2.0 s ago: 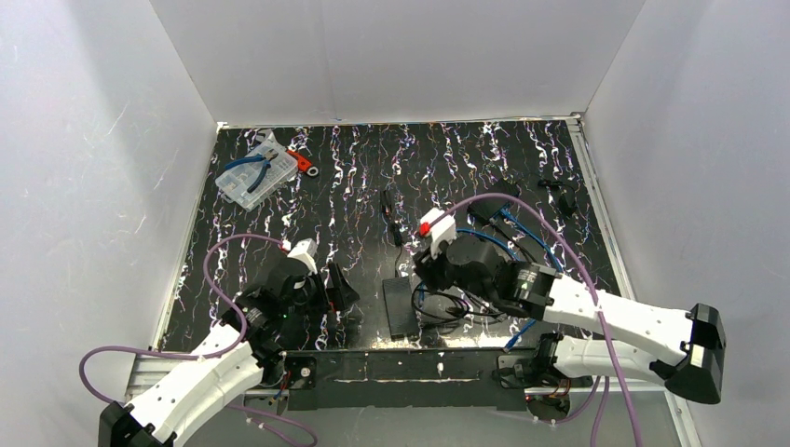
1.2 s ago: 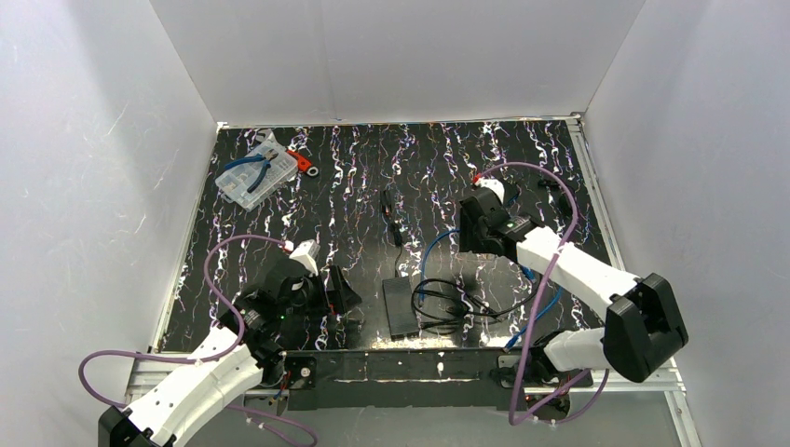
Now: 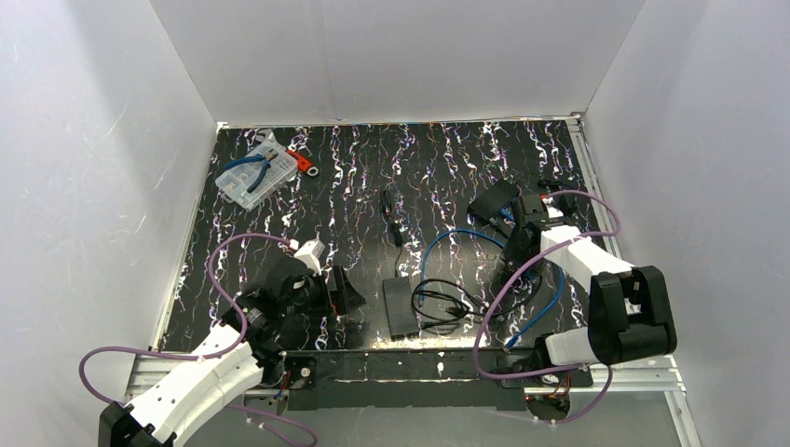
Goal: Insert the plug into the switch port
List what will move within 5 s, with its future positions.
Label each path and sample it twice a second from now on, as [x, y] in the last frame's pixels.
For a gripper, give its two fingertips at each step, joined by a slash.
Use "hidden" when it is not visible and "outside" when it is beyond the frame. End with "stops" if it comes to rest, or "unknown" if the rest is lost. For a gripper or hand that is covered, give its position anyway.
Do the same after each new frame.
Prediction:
blue ethernet cable: [467, 251] [467, 251] [467, 251] [466, 250] [466, 249] [465, 248] [457, 247] [453, 236] [446, 218] [437, 197] [424, 176]
robot's left gripper: [339, 302]/[365, 301] [340, 303]/[366, 302] [340, 303]/[366, 302] [343, 304]/[368, 304] [345, 304]/[370, 304] [345, 303]/[370, 304] [345, 303]/[370, 303] [345, 302]/[369, 303] [342, 293]/[367, 295] [353, 275]/[374, 283] [372, 271]/[384, 279]
robot's right gripper: [509, 261]/[528, 271] [505, 260]/[522, 268] [509, 247]/[530, 255] [506, 249]/[529, 254] [504, 254]/[525, 259] [506, 257]/[515, 260] [494, 263]/[500, 264] [493, 262]/[493, 262] [497, 217]/[497, 217] [482, 218]/[482, 218] [467, 209]/[467, 209]

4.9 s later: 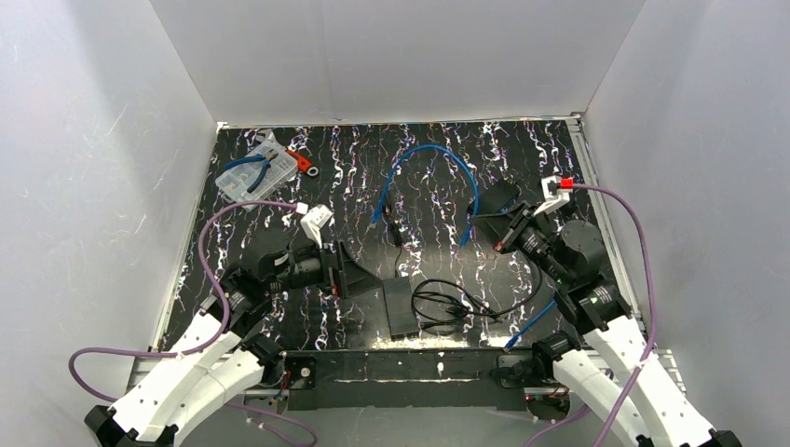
blue ethernet cable: [427, 178] [408, 164] [409, 171] [417, 185] [457, 220] [510, 251] [511, 242] [457, 219] [393, 203] [375, 203] [378, 201]
robot's left gripper: [365, 274]/[381, 283] [382, 263]/[388, 270] [387, 256]/[386, 266] [387, 255]/[380, 267] [387, 260]/[379, 273] [390, 259]/[381, 271] [387, 258]/[379, 273] [376, 245]/[381, 269] [375, 249]/[390, 278] [377, 250]/[396, 280] [364, 249]/[387, 277]
robot's right gripper: [472, 215]/[472, 215] [457, 201]/[457, 201] [459, 189]/[459, 189] [459, 194]/[459, 194] [461, 205]/[461, 205] [465, 216]/[465, 216] [452, 213]/[452, 213] [423, 189]/[423, 189] [413, 209]/[413, 209] [413, 210]/[413, 210] [421, 206]/[421, 206]

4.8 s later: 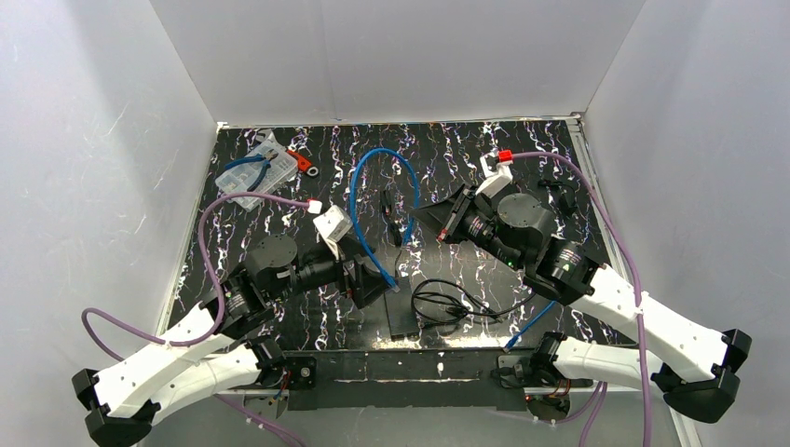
blue ethernet cable: [379, 204] [377, 197] [380, 192] [384, 201] [383, 232] [383, 255] [385, 253] [388, 252] [395, 252] [407, 274] [402, 306]
robot's left gripper: [376, 249]/[397, 279] [359, 250]/[383, 278] [343, 260]/[365, 289] [333, 272]/[350, 307] [324, 269]/[340, 307] [340, 276]/[342, 323] [359, 280]/[353, 330] [372, 287]/[360, 335] [373, 311]/[370, 319] [378, 316]/[378, 316] [386, 322]/[386, 322]
robot's right gripper: [413, 210]/[413, 210] [423, 206]/[423, 206] [430, 210]/[430, 210] [439, 218]/[439, 218] [444, 230]/[444, 230] [435, 242]/[435, 242] [432, 245]/[432, 245] [432, 244]/[432, 244] [440, 241]/[440, 241] [443, 252]/[447, 241] [442, 276]/[450, 249]

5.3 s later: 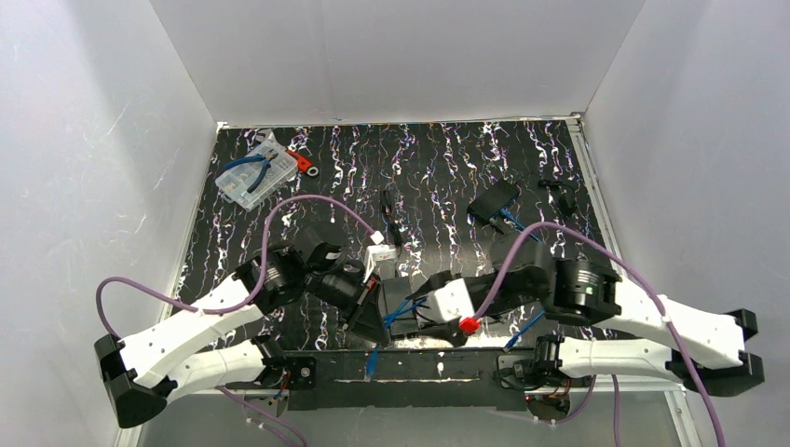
blue ethernet cable: [400, 324] [399, 328] [398, 332] [403, 336] [418, 311] [416, 276] [421, 279] [426, 279] [426, 279] [424, 284] [421, 294]
robot's left gripper: [388, 343]/[388, 343] [388, 349]/[388, 349] [388, 348]/[389, 350] [383, 309]/[387, 334] [383, 302]/[390, 323] [379, 299]/[385, 315] [379, 295]/[379, 302] [378, 297]/[377, 299] [378, 298]/[378, 298] [382, 298]/[382, 298] [382, 308]/[383, 308]
robot's right gripper: [415, 333]/[405, 299] [400, 337]/[390, 313] [390, 326]/[390, 326] [405, 318]/[405, 318] [404, 289]/[404, 289] [415, 271]/[415, 271] [426, 267]/[426, 267] [432, 265]/[432, 265] [433, 264]/[433, 264] [435, 282]/[444, 264] [427, 320]/[429, 293]

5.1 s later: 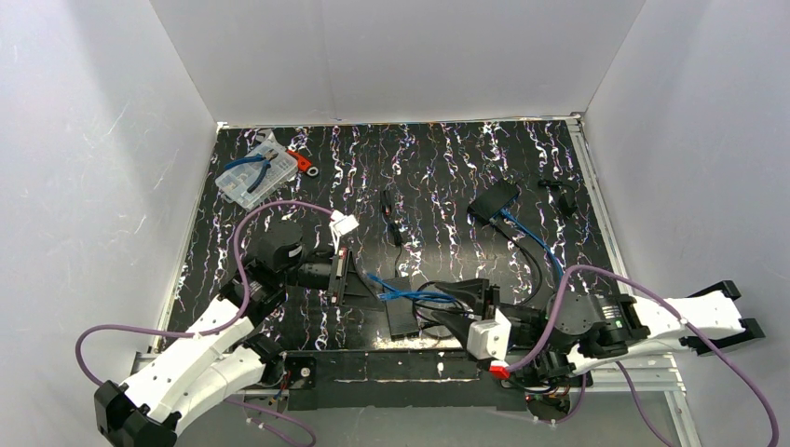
blue ethernet cable: [420, 296] [422, 297] [424, 297] [426, 298] [426, 298] [431, 294] [444, 286] [469, 263] [495, 246] [496, 258] [482, 281]
robot's left gripper: [383, 307]/[383, 307] [379, 315]/[379, 315] [378, 318]/[378, 318] [378, 318]/[378, 318] [377, 319]/[377, 319] [377, 319]/[377, 320] [373, 307]/[376, 316] [368, 294]/[378, 308] [365, 297]/[383, 303] [365, 308]/[384, 311] [368, 310]/[387, 313]
robot's right gripper: [429, 315]/[432, 288] [407, 325]/[406, 297] [394, 321]/[392, 301] [388, 316]/[386, 298] [385, 315]/[384, 302] [383, 310]/[383, 309] [396, 286]/[396, 285] [437, 228]/[438, 227] [447, 227]/[448, 226] [430, 257]/[430, 256] [419, 316]/[419, 315]

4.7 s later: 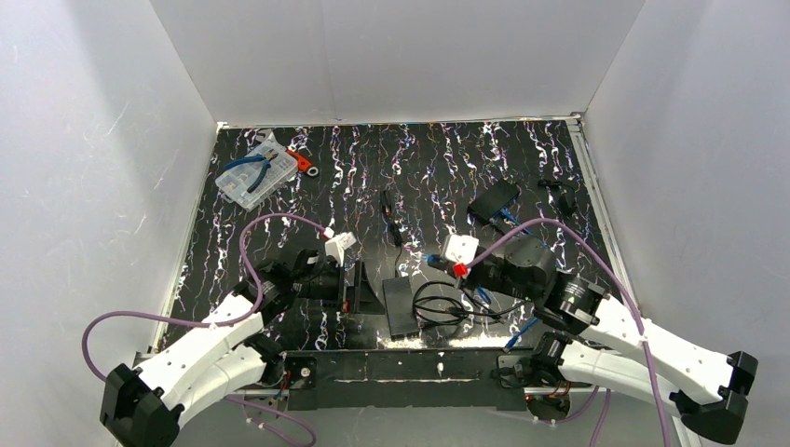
blue ethernet cable: [483, 277] [482, 285] [482, 293] [479, 297] [482, 295] [483, 294] [479, 296] [475, 296] [482, 298] stops
dark grey network switch: [400, 306] [400, 306] [400, 306] [402, 308] [402, 309] [399, 307] [391, 307] [390, 307] [390, 307] [389, 308] [383, 311]
robot's right gripper: [429, 260]/[429, 259] [419, 317]/[419, 316] [420, 335]/[420, 334] [421, 320]/[421, 319] [425, 307]/[425, 307] [429, 301]/[430, 300] [417, 311]/[418, 311] [406, 313]/[406, 312] [412, 302]/[413, 302] [420, 308]/[420, 308] [407, 317]/[407, 316]

